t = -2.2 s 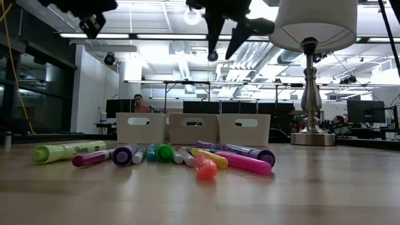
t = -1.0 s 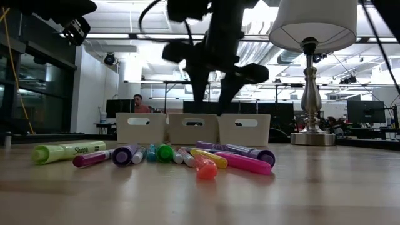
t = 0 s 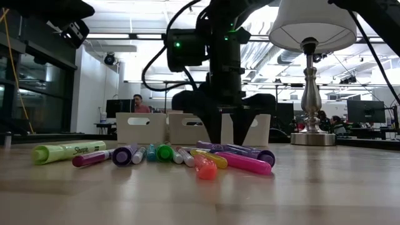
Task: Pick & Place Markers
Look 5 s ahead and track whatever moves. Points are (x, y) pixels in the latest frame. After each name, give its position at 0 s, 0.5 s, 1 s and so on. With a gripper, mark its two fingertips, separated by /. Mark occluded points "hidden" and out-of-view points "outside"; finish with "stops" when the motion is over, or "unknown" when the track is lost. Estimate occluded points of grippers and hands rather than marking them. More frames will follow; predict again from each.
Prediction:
thin purple pen: hidden hidden (229, 138) (230, 101) (234, 109) (238, 116) (241, 122) hidden hidden hidden hidden
robot's right gripper: (222, 156)/(240, 154) (231, 164)/(237, 163) (230, 152)/(233, 151) (227, 92)/(229, 92) (237, 99)/(239, 99) (240, 121)/(242, 121) (237, 122)/(243, 123) (226, 110)/(238, 113) (213, 84)/(225, 90) (217, 77)/(231, 84) (228, 85)/(245, 92)

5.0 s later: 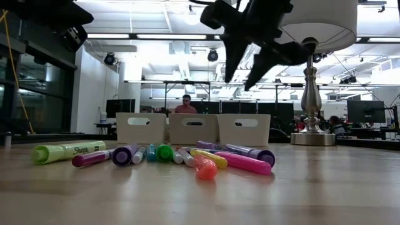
purple highlighter: (212, 147) (212, 147) (212, 147) (212, 147) (212, 147) (212, 147) (213, 147) (212, 147) (209, 147) (205, 128) (200, 81)
robot's left gripper: (91, 19)/(91, 19) (91, 20)/(91, 20) (91, 20)/(91, 20) (91, 21)/(91, 21) (91, 21)/(91, 21) (90, 21)/(90, 21) (89, 22)/(89, 22) (87, 28)/(87, 28) (87, 28)/(87, 28) (89, 29)/(89, 29) (95, 21)/(95, 21)
robot's right gripper: (228, 85)/(245, 92) (240, 116)/(260, 121) (208, 121)/(227, 128) (182, 96)/(200, 104) (198, 122)/(213, 123) (199, 137)/(214, 137) (203, 153)/(218, 151) (208, 169)/(224, 167) (211, 169)/(217, 168) (202, 131)/(207, 131) (197, 83)/(201, 84)

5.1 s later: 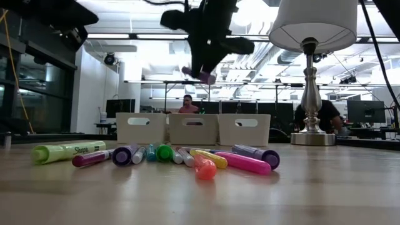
purple highlighter: (199, 75) (187, 36) (167, 10) (159, 0) (153, 0) (144, 0) (143, 1) (143, 7) (143, 13) (143, 23) (141, 58)
robot's left gripper: (97, 20)/(97, 19) (120, 4)/(120, 3) (143, 3)/outside outside outside outside outside outside outside (147, 22)/(149, 19) (140, 65)/(142, 63)
robot's right gripper: (197, 77)/(201, 78) (185, 37)/(188, 39) (164, 11)/(167, 15) outside outside outside outside outside outside/(157, 11) (180, 27)/(190, 37) (185, 32)/(196, 41)

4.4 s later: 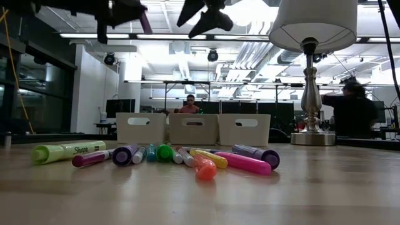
purple highlighter: (143, 18) (141, 53) (139, 89) (149, 101) (156, 112) hidden hidden hidden hidden hidden hidden
robot's left gripper: (147, 15)/(148, 11) (141, 62)/(143, 59) (141, 92)/(144, 89) (148, 105)/(151, 104) (152, 109)/(158, 107) (142, 105)/(148, 103) (126, 81)/(133, 79) (113, 80)/(121, 77) (91, 92)/(103, 88) (95, 122)/(109, 118) (86, 141)/(101, 139)
robot's right gripper: (179, 25)/(189, 36) (185, 31)/(195, 40) (186, 33)/(197, 41) (188, 34)/(199, 42) (194, 45)/(205, 52) (199, 53)/(210, 59) (213, 60)/(223, 63) (220, 48)/(227, 51) (238, 24)/(243, 28) (247, 20)/(252, 23) (250, 21)/(254, 24)

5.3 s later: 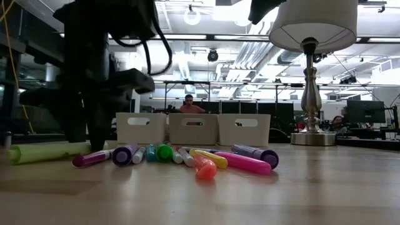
yellow-green Sharpie highlighter: (56, 152) (55, 152) (50, 152) (46, 152) (46, 152) (62, 139) (106, 106) (132, 98) (140, 104) (144, 114) hidden
robot's left gripper: (81, 156)/(96, 155) (64, 162)/(78, 162) (36, 166)/(50, 167) (38, 166)/(46, 167) (48, 166)/(54, 166) (69, 148)/(75, 148) (117, 104)/(121, 103) (136, 100)/(140, 99) (139, 106)/(142, 104) (145, 116)/(148, 115) (144, 118)/(152, 113)
robot's right gripper: (250, 21)/(254, 24) (251, 22)/(255, 25) (251, 22)/(255, 25) (251, 22)/(255, 25) (251, 22)/(255, 25) (254, 23)/(257, 26) (258, 33)/(261, 36) (262, 60)/(266, 62) (254, 56)/(262, 61) (250, 56)/(259, 60) (249, 55)/(259, 60)

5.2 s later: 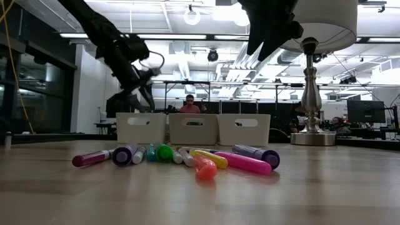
robot's left gripper: (146, 111)/(154, 106) (150, 63)/(150, 62) (138, 38)/(138, 38) (120, 39)/(120, 39) (85, 17)/(85, 17) (75, 21)/(75, 20) (72, 25)/(72, 25) (71, 27)/(70, 27) stops
robot's right gripper: (249, 55)/(259, 60) (250, 56)/(259, 60) (270, 83)/(279, 88) (263, 75)/(281, 87) (247, 91)/(273, 101) (259, 123)/(285, 125) (252, 144)/(278, 143) (249, 161)/(275, 159) (251, 162)/(271, 161) (259, 163)/(267, 162) (262, 163)/(265, 162)

